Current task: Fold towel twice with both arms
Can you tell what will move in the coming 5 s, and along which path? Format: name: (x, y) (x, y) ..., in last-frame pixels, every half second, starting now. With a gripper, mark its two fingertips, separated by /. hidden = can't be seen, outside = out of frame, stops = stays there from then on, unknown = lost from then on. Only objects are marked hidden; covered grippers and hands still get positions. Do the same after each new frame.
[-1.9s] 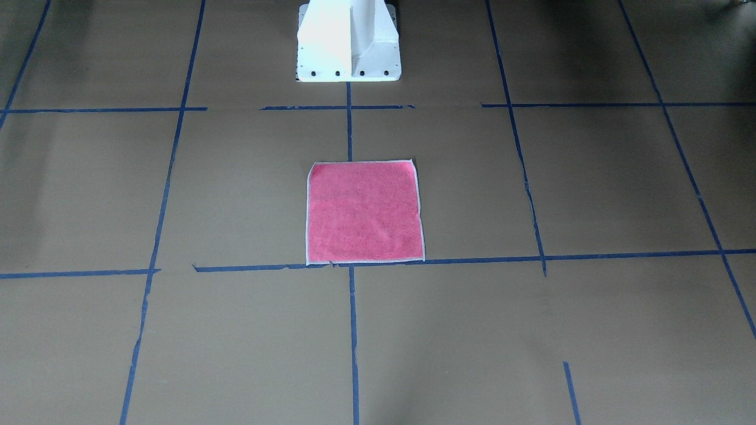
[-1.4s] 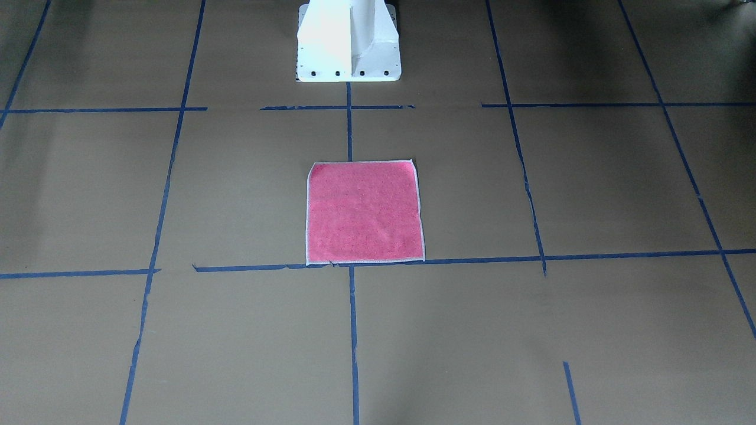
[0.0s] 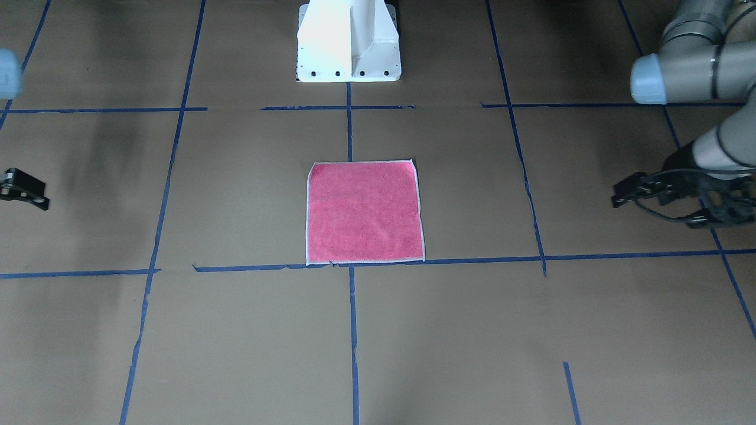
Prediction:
robot's left gripper: (663, 202)/(619, 203) (546, 195)/(505, 203) (474, 174)/(438, 191) (444, 156)/(411, 175) (432, 140)/(400, 159) (432, 139)/(402, 159) (433, 145)/(403, 166) (431, 157)/(402, 177) (428, 157)/(402, 175) (421, 159)/(402, 172) (416, 160)/(402, 169)
robot's right gripper: (44, 206)/outside (175, 191)/(129, 189) (272, 169)/(232, 161) (312, 161)/(275, 151) (325, 168)/(288, 158) (328, 184)/(293, 169) stops

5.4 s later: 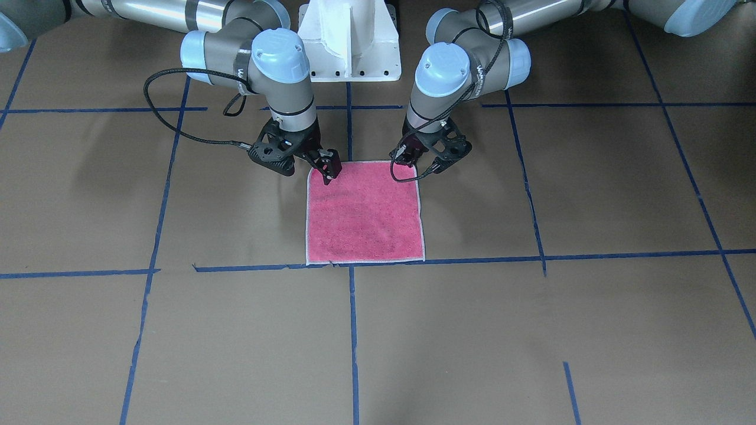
pink and grey towel: (365, 211) (365, 211) (365, 211) (365, 211) (365, 211) (365, 211) (365, 211) (365, 211) (365, 210) (367, 203) (371, 193)
robot's left gripper: (411, 163)/(407, 166) (409, 164)/(409, 165) (409, 164)/(408, 165) (409, 164)/(408, 165) (409, 164)/(409, 165) (409, 164)/(409, 165) (409, 164)/(409, 165) (409, 164)/(408, 164) (409, 163)/(408, 163) (408, 145)/(408, 145) (411, 130)/(410, 130)
robot's right gripper: (328, 183)/(294, 167) (329, 181)/(295, 166) (334, 170)/(301, 154) (330, 172)/(298, 156) (331, 174)/(300, 159) (328, 174)/(305, 163) (319, 170)/(316, 169) (317, 170)/(317, 169) (318, 170)/(317, 170) (321, 159)/(320, 158) (325, 144)/(324, 144)

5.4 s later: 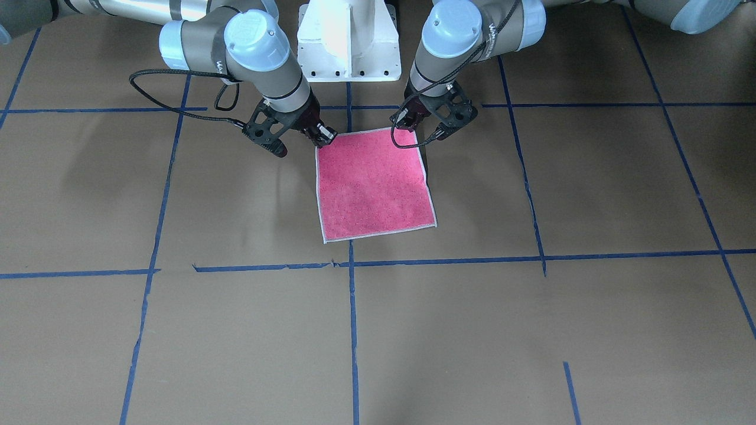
pink and grey towel: (373, 185) (373, 190) (374, 195) (375, 201) (376, 205) (376, 208) stops
robot's left gripper: (409, 129)/(409, 129) (412, 137)/(412, 137) (418, 154)/(418, 154) (420, 165)/(419, 165) (422, 176)/(422, 176) (421, 189)/(421, 189) (425, 195)/(424, 195) (429, 202)/(428, 202) (427, 205)/(425, 207) (441, 199)/(421, 221) (461, 194)/(430, 211)
robot's right gripper: (322, 145)/(322, 145) (317, 157)/(317, 157) (318, 167)/(318, 167) (326, 179)/(326, 179) (324, 192)/(324, 192) (323, 198)/(323, 198) (328, 207)/(327, 207) (329, 214)/(328, 213) (331, 222)/(331, 222) (326, 253)/(302, 236) (279, 255)/(244, 237)

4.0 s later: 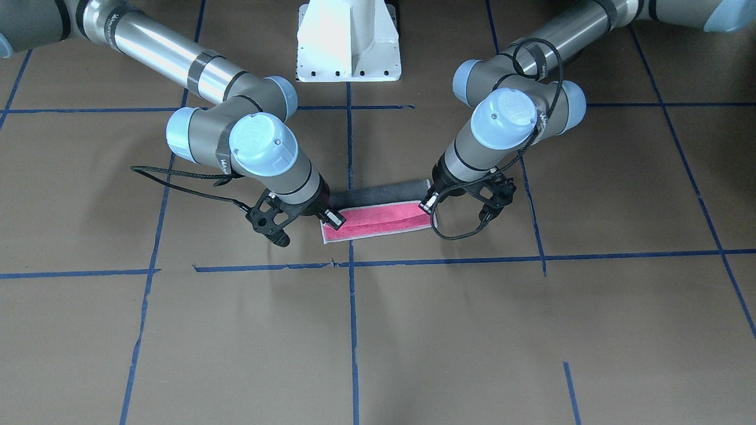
robot's left gripper: (427, 206)/(426, 207) (439, 199)/(421, 221) (460, 195)/(430, 213) (458, 190)/(423, 199) (446, 187)/(412, 195) (445, 189)/(412, 198) (439, 189)/(412, 196) (436, 187)/(412, 193) (431, 187)/(413, 191) (425, 187)/(415, 189) (419, 187)/(418, 187)
robot's right gripper: (331, 221)/(331, 221) (327, 251)/(305, 235) (282, 257)/(248, 238) (221, 233)/(181, 227) (142, 222)/(97, 224) (58, 219)/(7, 225) (32, 224)/outside stops

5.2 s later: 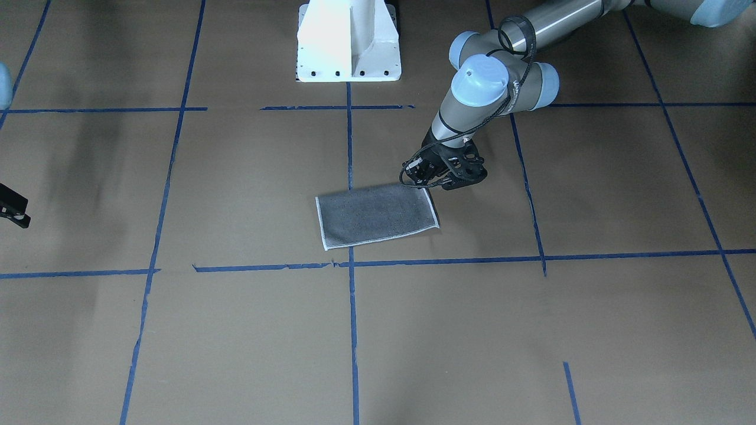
pink and grey towel: (376, 214) (374, 211) (367, 213) (359, 216) (352, 217) stops
robot's left gripper: (418, 187)/(418, 187) (410, 177)/(409, 177) (385, 187)/(384, 187) (347, 204)/(347, 204) (329, 208)/(328, 208) (319, 209)/(318, 208) (325, 211)/(311, 208) (335, 206)/(294, 195) (417, 200)/(368, 187) (582, 204)/(528, 189) (728, 203)/(675, 192)
robot's right gripper: (27, 224)/outside (17, 224)/outside (13, 222)/outside (11, 222)/outside (6, 220)/outside (3, 218)/outside (1, 218)/outside outside outside outside outside

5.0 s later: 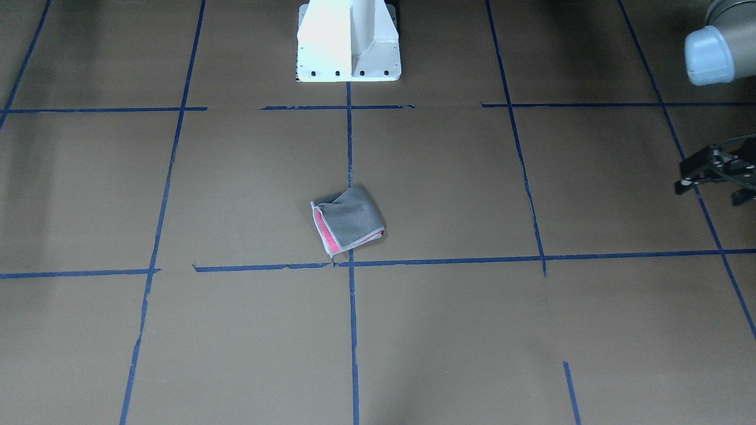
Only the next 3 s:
robot's left gripper: (729, 203)/(676, 192) outside/(737, 186) outside/(746, 171) outside/(754, 157) outside outside outside

